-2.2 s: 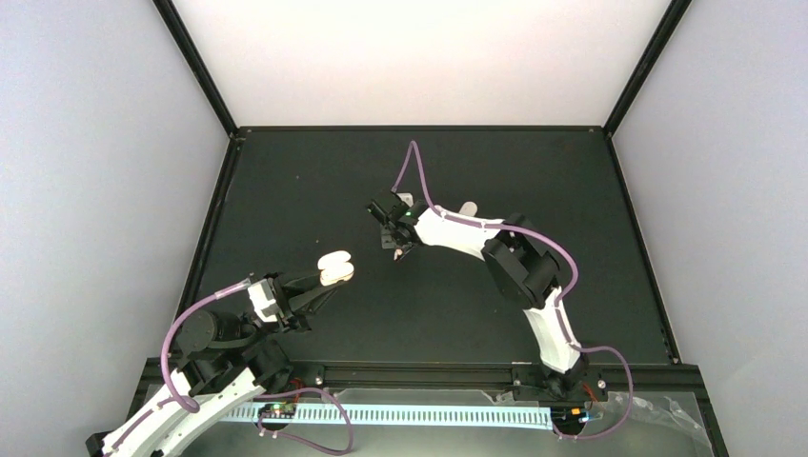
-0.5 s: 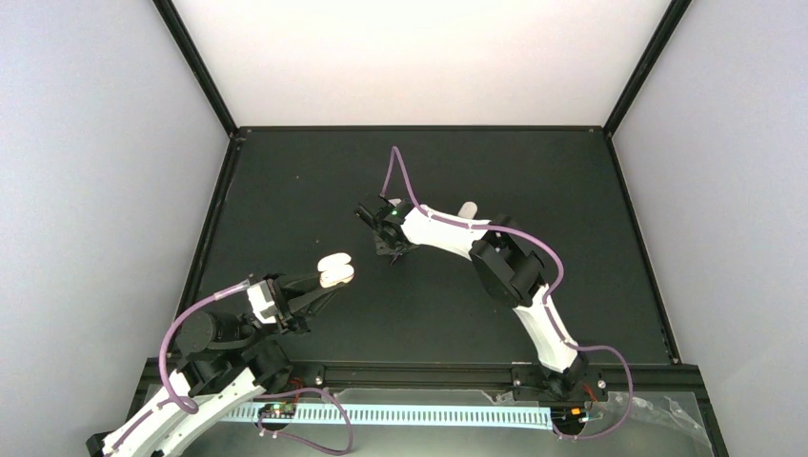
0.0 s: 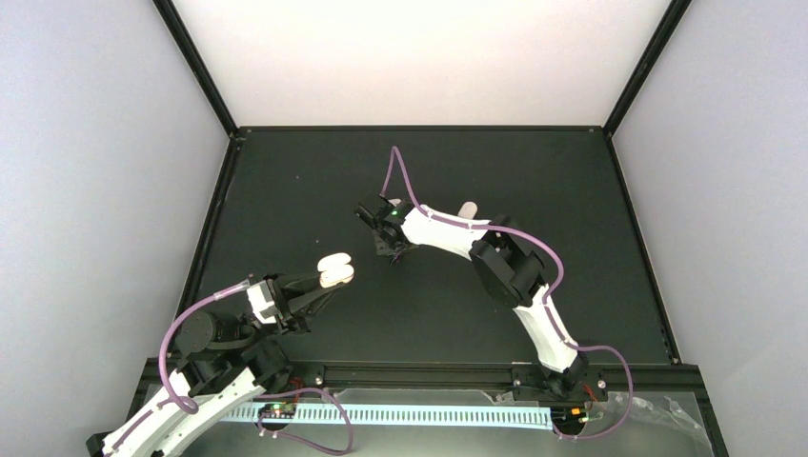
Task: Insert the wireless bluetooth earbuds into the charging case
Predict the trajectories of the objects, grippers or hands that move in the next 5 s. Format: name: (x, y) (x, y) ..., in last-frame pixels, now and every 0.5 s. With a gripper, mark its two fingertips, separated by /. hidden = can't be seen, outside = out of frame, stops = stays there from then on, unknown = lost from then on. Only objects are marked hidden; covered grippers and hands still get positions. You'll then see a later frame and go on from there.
right gripper: (380, 254)/(393, 263) (389, 261)/(403, 271) (411, 279)/(425, 289) (413, 281)/(426, 290) (413, 279)/(427, 287) (412, 275)/(424, 283) (412, 275)/(424, 283) (414, 278)/(427, 285) stops

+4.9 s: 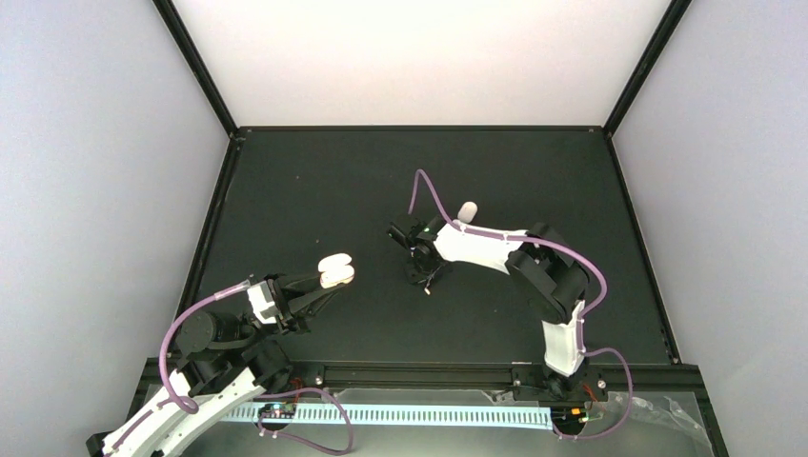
white earbud charging case: (336, 271) (337, 270) (338, 271) (339, 271) (339, 271) (345, 264) (356, 248) (371, 230) (387, 211) (381, 208) (377, 207)
white wireless earbud: (427, 289) (426, 287) (429, 290) (429, 289) (428, 288) (430, 262) (434, 210) (433, 188) (423, 197) (393, 204) (380, 202)
left gripper: (337, 274)/(346, 284) (339, 273)/(347, 283) (340, 273)/(349, 283) (340, 273)/(349, 283) (341, 274)/(349, 284) (346, 266)/(355, 276) (357, 250)/(366, 260) (372, 232)/(381, 242) (388, 213)/(398, 224) (382, 210)/(392, 222) (378, 210)/(387, 222)
right gripper: (415, 282)/(427, 289) (416, 281)/(427, 288) (420, 284)/(430, 290) (420, 283)/(430, 289) (420, 283)/(429, 288) (424, 257)/(430, 263) (432, 205)/(432, 215) (433, 184)/(429, 195) (424, 193)/(418, 203) (396, 200)/(390, 209) (382, 197)/(376, 207)

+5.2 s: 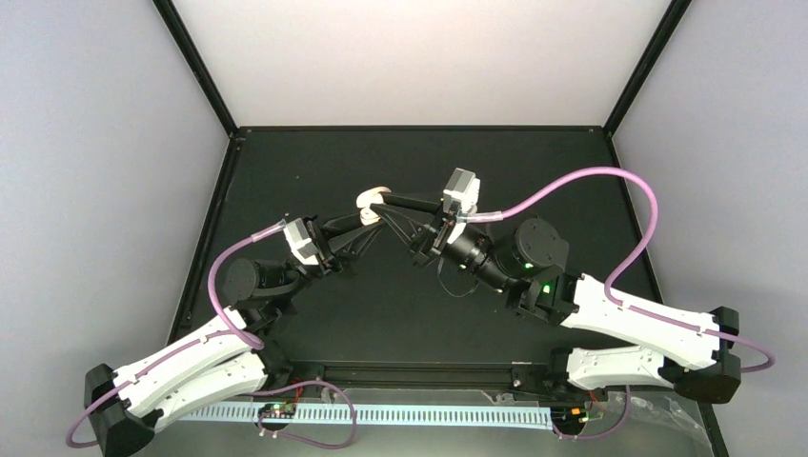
white earbud charging case: (375, 207) (374, 207) (372, 207) (372, 207) (373, 206) (374, 206) (372, 203) (363, 205) (350, 224) (347, 274) (350, 285)
white wireless earbud: (375, 201) (370, 202) (366, 204) (366, 204) (365, 204) (371, 216) (413, 290) (424, 306) (424, 306) (424, 306) hidden
left gripper: (376, 210)/(385, 222) (376, 210)/(384, 223) (374, 211)/(383, 223) (374, 210)/(383, 222) (374, 209)/(383, 222) (374, 208)/(383, 221) (372, 206)/(382, 218) (363, 207)/(373, 219) (351, 226)/(361, 236) (349, 275)/(357, 289) (352, 285)/(360, 299)
right gripper: (377, 196)/(371, 206) (372, 198)/(366, 206) (367, 199)/(361, 208) (367, 199)/(361, 208) (366, 199)/(360, 207) (368, 202)/(360, 210) (373, 198)/(362, 212) (407, 202)/(389, 222) (442, 229)/(425, 248) (413, 287)/(421, 303) (410, 300)/(418, 316)

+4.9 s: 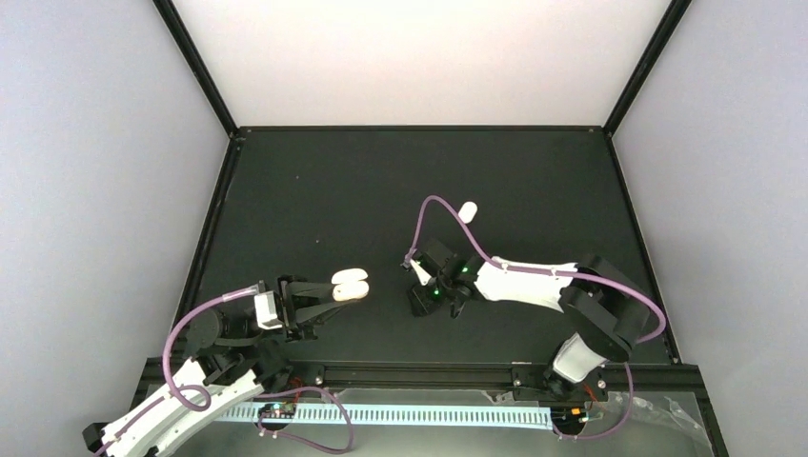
white earbud charging case: (350, 285) (351, 285) (353, 285) (353, 285) (353, 285) (353, 283) (355, 271) (379, 245) (393, 240) (394, 238) (392, 234)
white wireless earbud: hidden hidden (425, 308) (425, 308) (427, 308) (428, 307) hidden (439, 218) (416, 225) (389, 234) (382, 230)
left gripper: (352, 285)/(360, 299) (353, 285)/(361, 299) (355, 285)/(362, 299) (355, 285)/(362, 299) (355, 285)/(362, 299) (355, 283)/(362, 296) (358, 271)/(365, 283) (381, 247)/(389, 258) (395, 242)/(404, 253) stops
right gripper: (410, 299)/(418, 316) (409, 303)/(417, 319) (413, 309)/(425, 313) (415, 311)/(429, 312) (417, 311)/(429, 311) (418, 302)/(429, 304) (419, 254)/(423, 268) (439, 216)/(435, 225) (416, 221)/(411, 231) (392, 229)/(386, 240) (385, 225)/(379, 237)

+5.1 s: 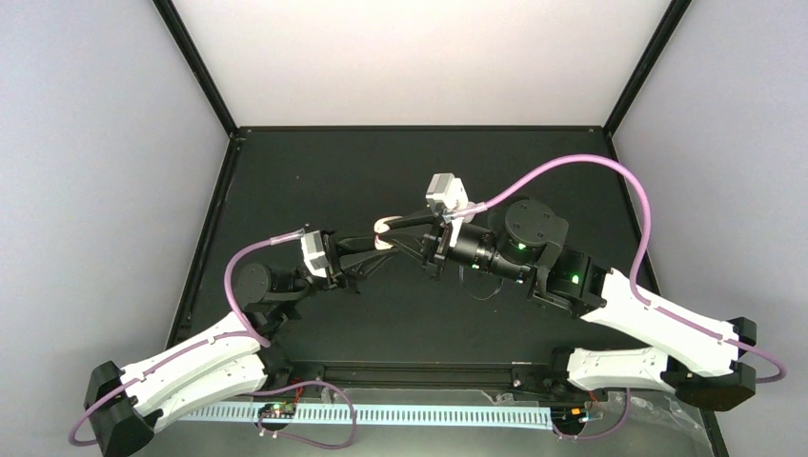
white earbud charging case: (391, 234) (391, 232) (390, 230) (390, 229) (389, 229) (388, 222) (388, 215) (386, 213) stops
left gripper: (393, 236)/(400, 250) (392, 235)/(400, 249) (392, 234)/(399, 248) (391, 233)/(399, 247) (390, 232)/(398, 246) (390, 225)/(398, 236) (389, 218)/(397, 230) (387, 217)/(395, 228) (385, 217)/(393, 228) stops
right gripper: (384, 225)/(377, 236) (382, 224)/(376, 236) (381, 223)/(374, 235) (382, 219)/(375, 235) (386, 213)/(377, 235) (413, 183)/(383, 220) (405, 182)/(368, 217) (398, 187)/(362, 217) (401, 189)/(366, 219) (409, 190)/(371, 219) (417, 191)/(378, 220)

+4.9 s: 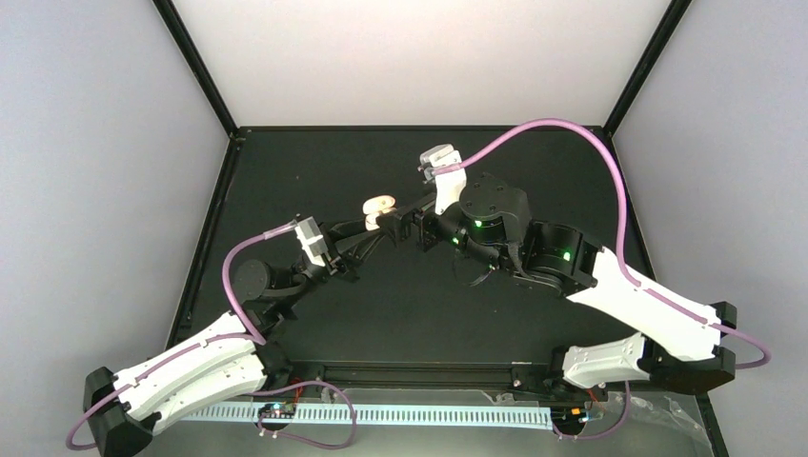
white earbud charging case: (381, 213) (384, 231) (389, 252) (394, 272) (395, 276) (395, 275) (395, 275) (394, 263) (399, 213) (417, 188) (434, 194)
white wireless earbud: (374, 220) (376, 237) (380, 256) (384, 276) (385, 280) hidden hidden hidden hidden hidden hidden
left gripper: (381, 216)/(390, 227) (385, 233)/(392, 246) (390, 252)/(396, 267) (396, 271)/(400, 288) (396, 275)/(400, 293) (396, 273)/(400, 290) (396, 270)/(401, 287) (395, 259)/(402, 273) (395, 212)/(407, 221) (413, 184)/(423, 193) (431, 187)/(439, 199)
right gripper: (415, 191)/(376, 220) (422, 196)/(385, 226) (428, 202)/(393, 233) (433, 207)/(401, 240) (425, 213)/(397, 248) (420, 215)/(394, 253) (423, 213)/(398, 251) (456, 203)/(428, 245) (475, 238)/(439, 264) (508, 260)/(470, 266) (525, 258)/(485, 261)

